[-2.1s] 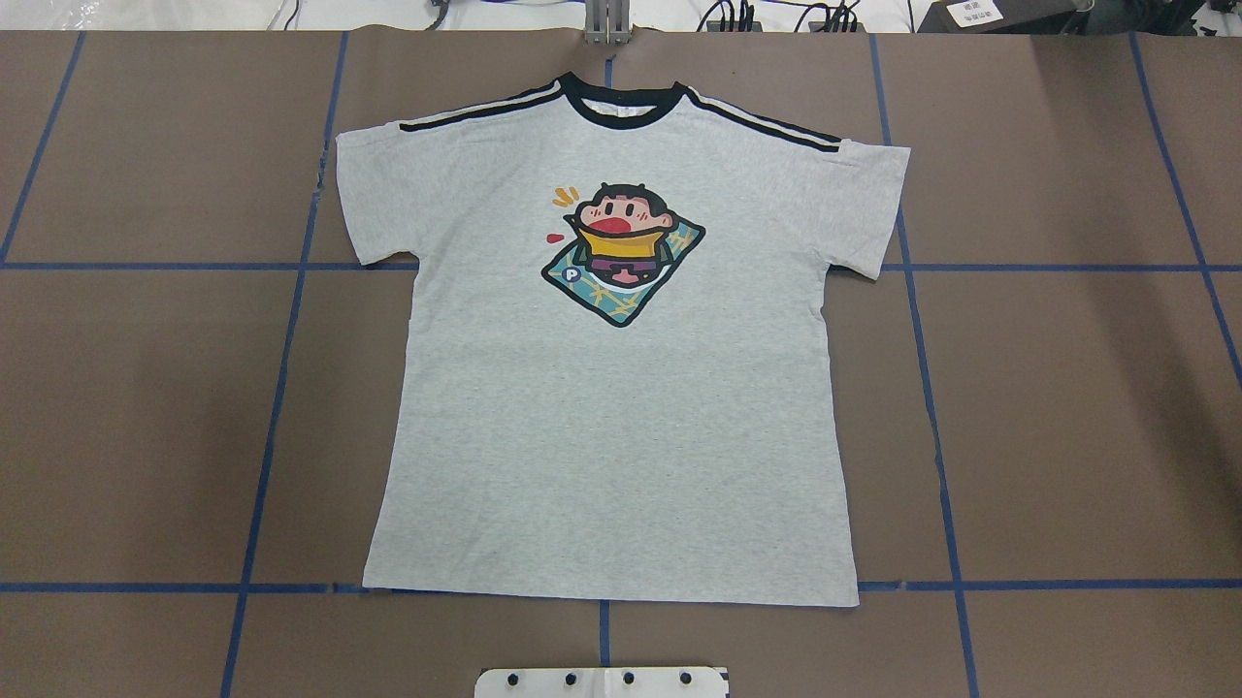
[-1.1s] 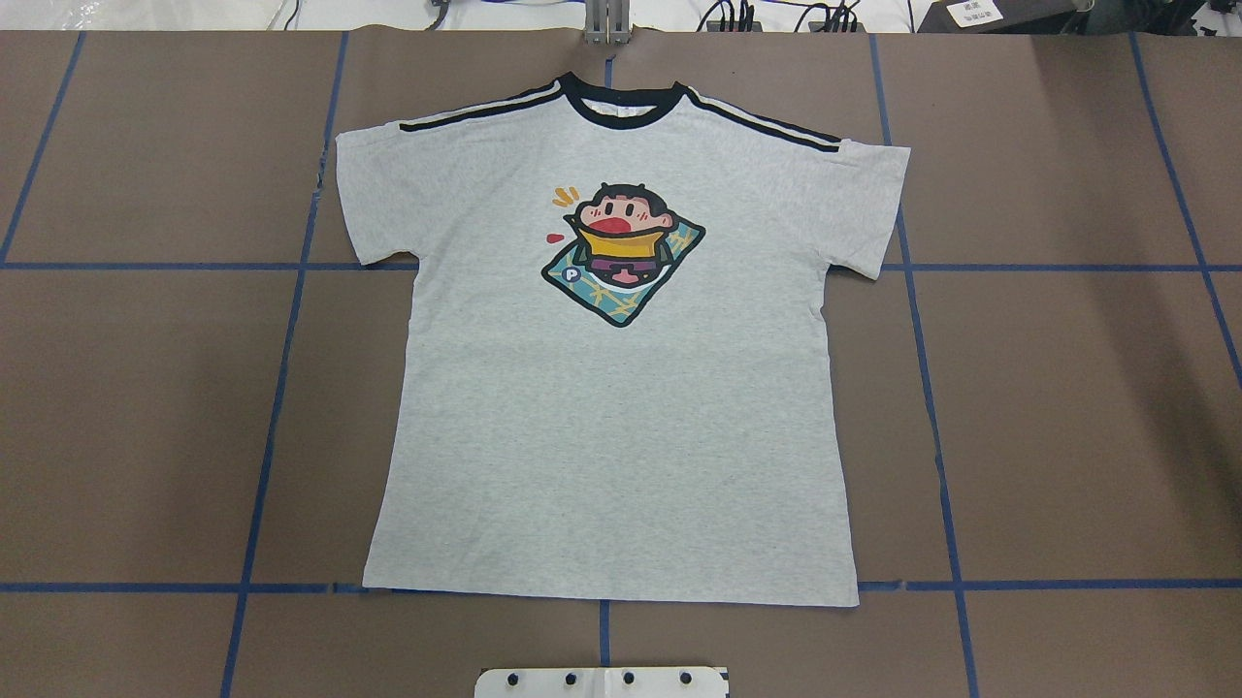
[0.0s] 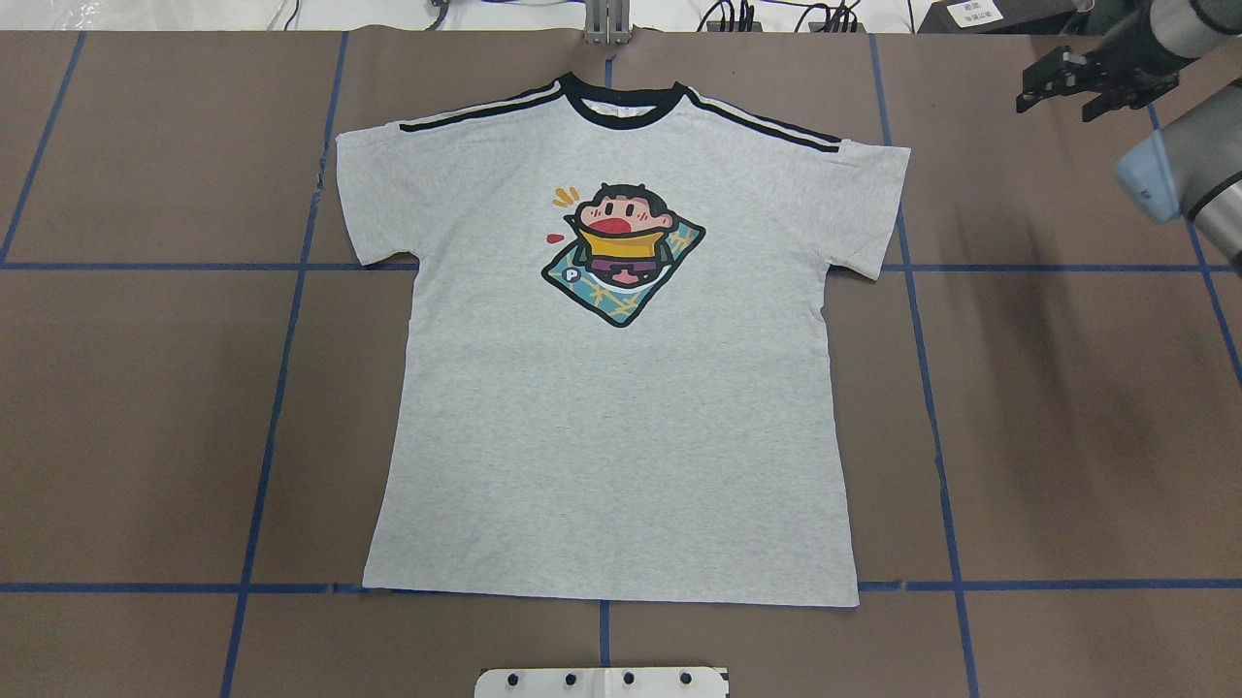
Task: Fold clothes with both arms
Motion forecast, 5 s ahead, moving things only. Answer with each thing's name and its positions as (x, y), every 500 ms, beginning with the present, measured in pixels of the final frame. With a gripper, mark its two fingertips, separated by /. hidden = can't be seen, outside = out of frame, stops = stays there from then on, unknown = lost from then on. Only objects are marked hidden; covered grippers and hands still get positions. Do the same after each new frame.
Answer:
robot's left gripper: outside outside outside outside outside outside outside outside outside (32, 77)/(82, 112) (224, 112)/(282, 122)
robot's right gripper: (1020, 108)/(1082, 116) (916, 120)/(973, 135) (894, 135)/(946, 150) (878, 141)/(919, 153) (886, 163)/(889, 164) (819, 137)/(820, 137) (769, 126)/(770, 127) (749, 117)/(752, 118) (705, 111)/(758, 127) (728, 128)/(792, 148) (782, 162)/(846, 183)

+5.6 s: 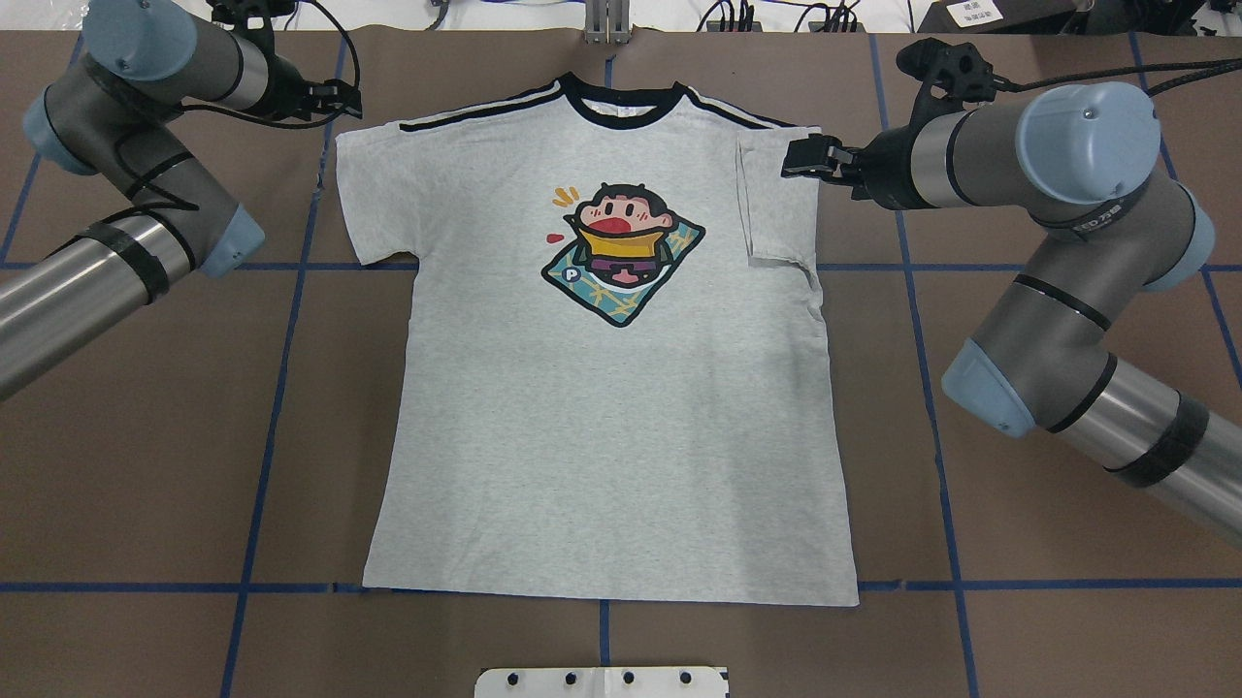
robot's left gripper: (309, 117)/(360, 116) (331, 130)/(364, 129) (340, 140)/(363, 140) (359, 133)/(359, 133) (425, 112)/(426, 112) (488, 118)/(489, 118) (493, 112)/(494, 112) (452, 141)/(493, 132) (415, 232)/(454, 220) (390, 295)/(428, 283) (385, 303)/(424, 290)
robot's right gripper: (786, 169)/(850, 190) (783, 174)/(848, 194) (780, 172)/(845, 192) (779, 171)/(844, 191) (773, 175)/(838, 195) (766, 190)/(831, 208) (765, 192)/(830, 210) (756, 226)/(819, 249) (733, 338)/(798, 371) (746, 474)/(807, 516) (784, 540)/(841, 587)

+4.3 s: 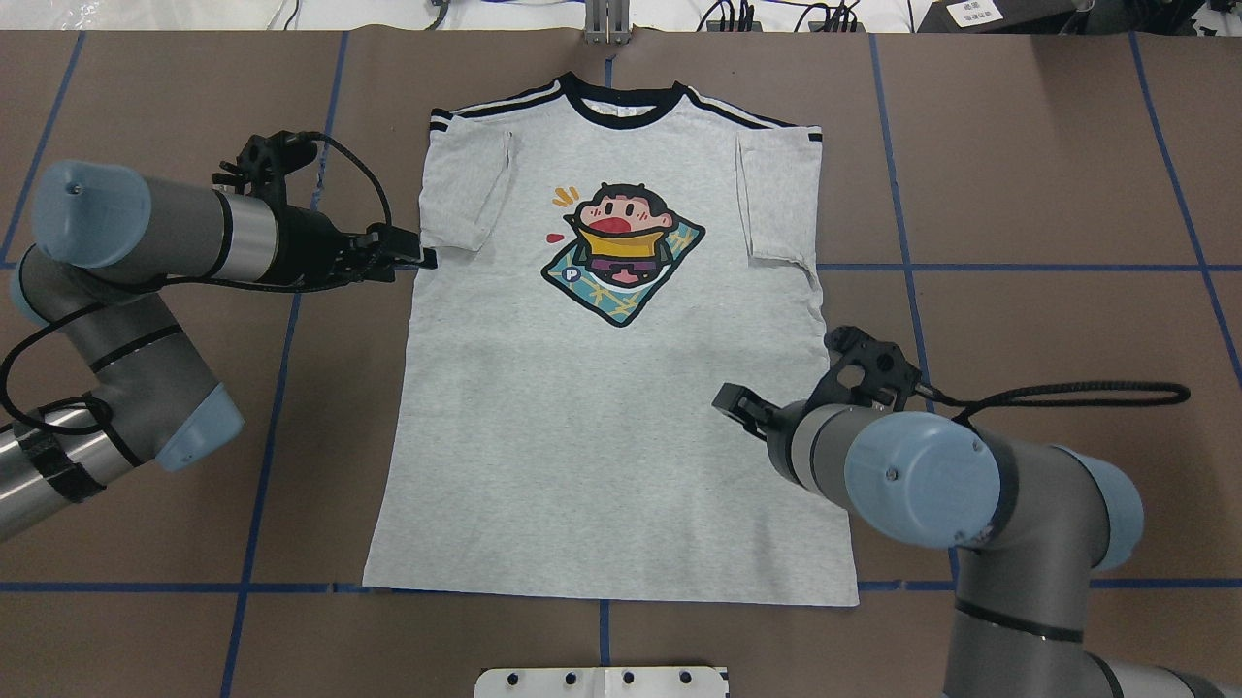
robot's left gripper: (397, 273)/(436, 260) (385, 302)/(424, 289) (385, 303)/(424, 290) (385, 302)/(425, 289) (386, 303)/(426, 290) (364, 345)/(402, 324) (387, 445)/(431, 418) (366, 529)/(418, 504) (354, 573)/(406, 548) (356, 579)/(402, 557) (381, 570)/(384, 569)
robot's right gripper: (732, 411)/(794, 450) (768, 526)/(826, 571) (802, 554)/(858, 600) (815, 573)/(866, 616) (854, 593)/(856, 594) stops

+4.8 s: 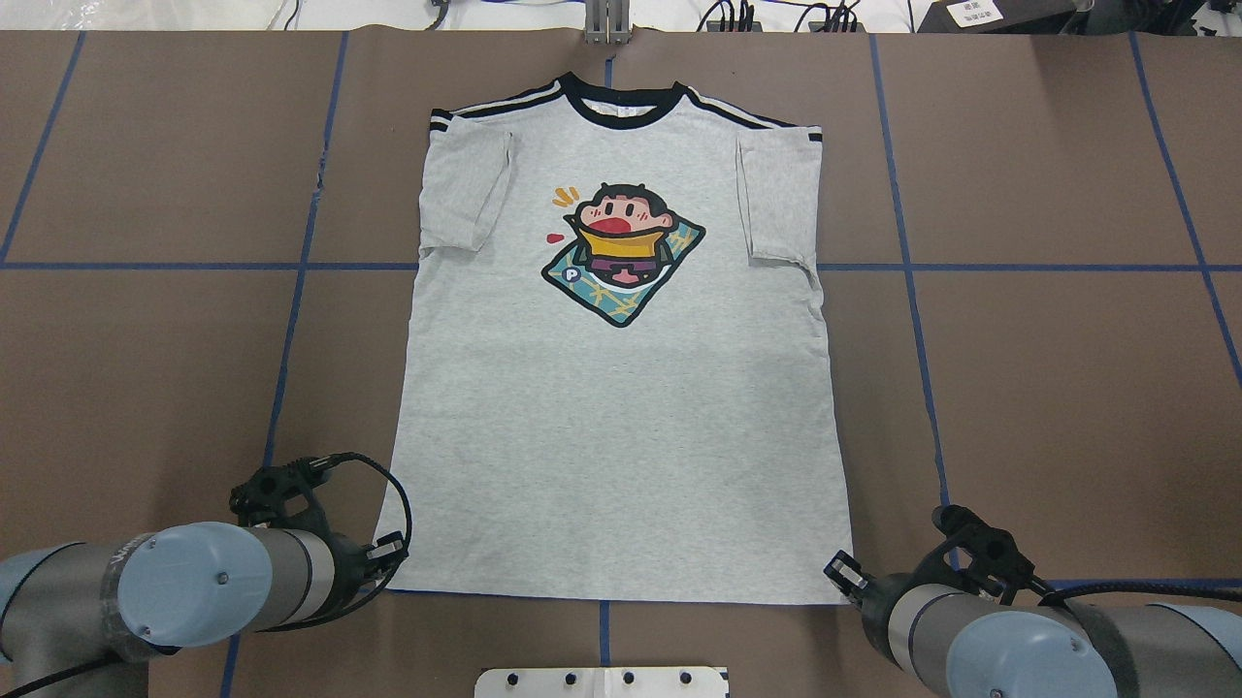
grey printed t-shirt: (615, 351) (615, 354) (606, 374) (598, 386) (599, 335) (599, 285) (597, 256) stops
robot's left gripper: (374, 573)/(390, 565) (384, 578)/(385, 577) (354, 631)/(355, 631) (358, 610)/(359, 609) (376, 377)/(377, 376) (381, 237)/(382, 237) (374, 192)/(374, 192) (375, 159)/(375, 159) (380, 159)/(381, 159) (371, 164)/(389, 160) (370, 159)/(398, 153)
robot's right gripper: (851, 591)/(851, 592) (846, 588)/(847, 589) (839, 601)/(839, 601) (847, 579)/(848, 579) (848, 403)/(849, 404) (834, 238)/(834, 238) (807, 170)/(808, 170) (810, 156)/(810, 156) (800, 151)/(800, 151) (781, 136)/(797, 146) (779, 202)/(812, 225)

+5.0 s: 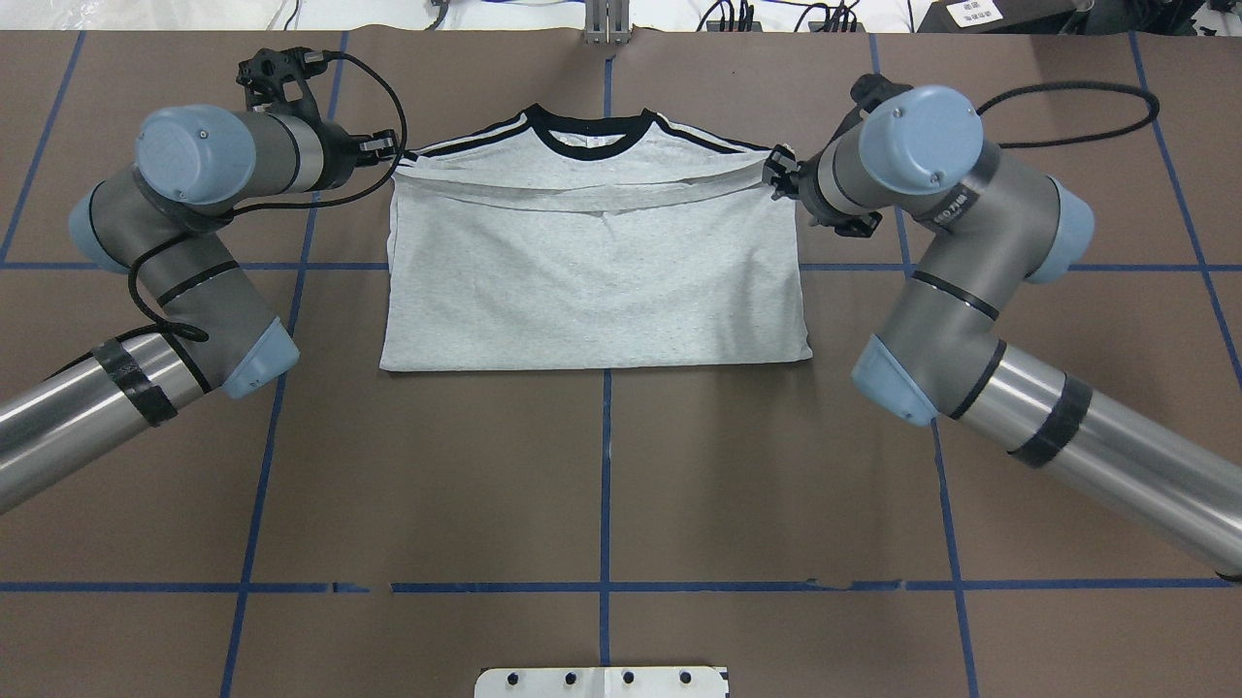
grey printed t-shirt: (596, 248) (596, 248) (596, 248) (596, 248) (608, 260) (655, 341) (712, 468) (718, 487) stops
robot's left gripper: (370, 159)/(398, 153) (374, 154)/(401, 148) (374, 154)/(402, 148) (373, 154)/(401, 148) (376, 153)/(404, 147) (391, 176)/(419, 169) (396, 239)/(425, 221) (385, 342)/(428, 313) (418, 426)/(464, 399) (436, 456)/(476, 435) (443, 454)/(477, 436)
robot's right gripper: (779, 199)/(811, 222) (780, 285)/(818, 317) (777, 326)/(815, 357) (786, 338)/(806, 354) (806, 360)/(807, 361) (827, 472)/(829, 473) (853, 674)/(856, 675) (829, 631)/(875, 664) (816, 425)/(877, 480) (788, 363)/(845, 418) (788, 364)/(845, 418)

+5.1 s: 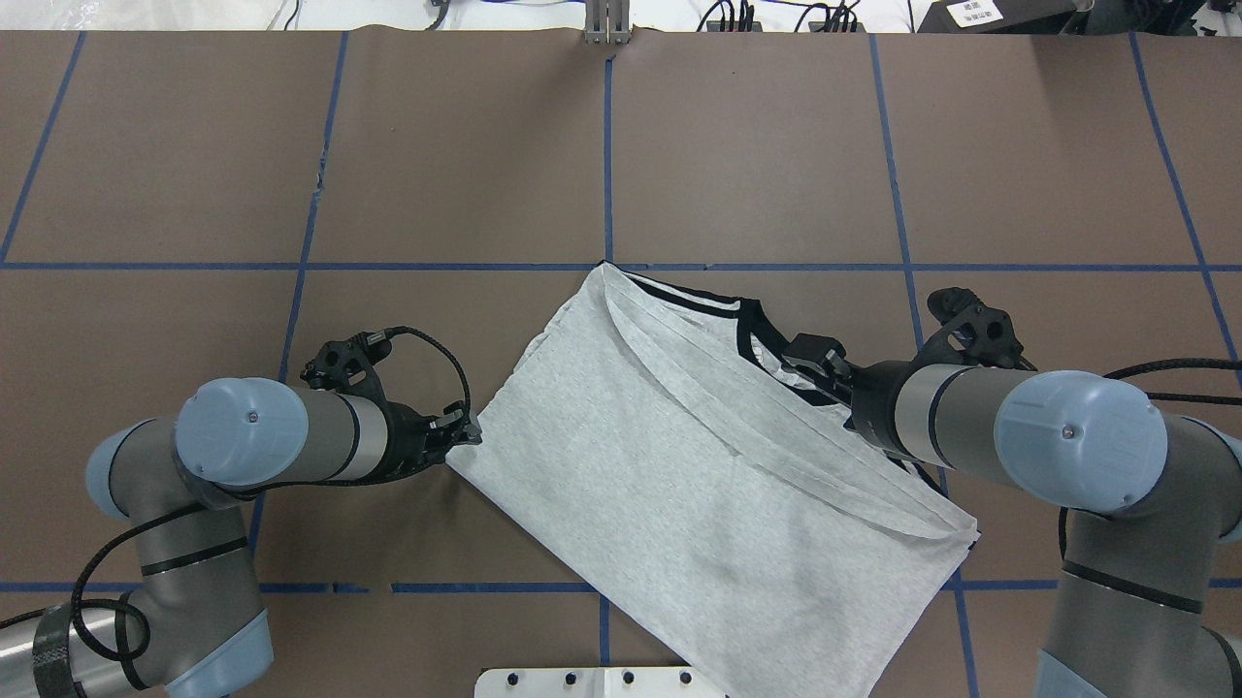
grey printed t-shirt: (718, 487) (718, 487) (718, 487) (718, 487) (700, 476) (680, 463) (648, 422) (614, 362) (598, 340) stops
robot's left gripper: (444, 453)/(478, 436) (446, 448)/(474, 434) (439, 451)/(473, 434) (437, 452)/(469, 436) (451, 443)/(452, 442) (430, 409)/(431, 408) (442, 244)/(443, 244) (487, 125)/(488, 125) (496, 107)/(507, 103) (457, 130)/(490, 115) (449, 133)/(482, 118)
robot's right gripper: (788, 364)/(845, 418) (787, 365)/(844, 419) (786, 365)/(843, 418) (786, 365)/(842, 418) (785, 365)/(842, 419) (775, 362)/(832, 416) (757, 351)/(813, 405) (716, 322)/(771, 378) (706, 332)/(766, 381) (673, 401)/(748, 415) (656, 455)/(731, 441)

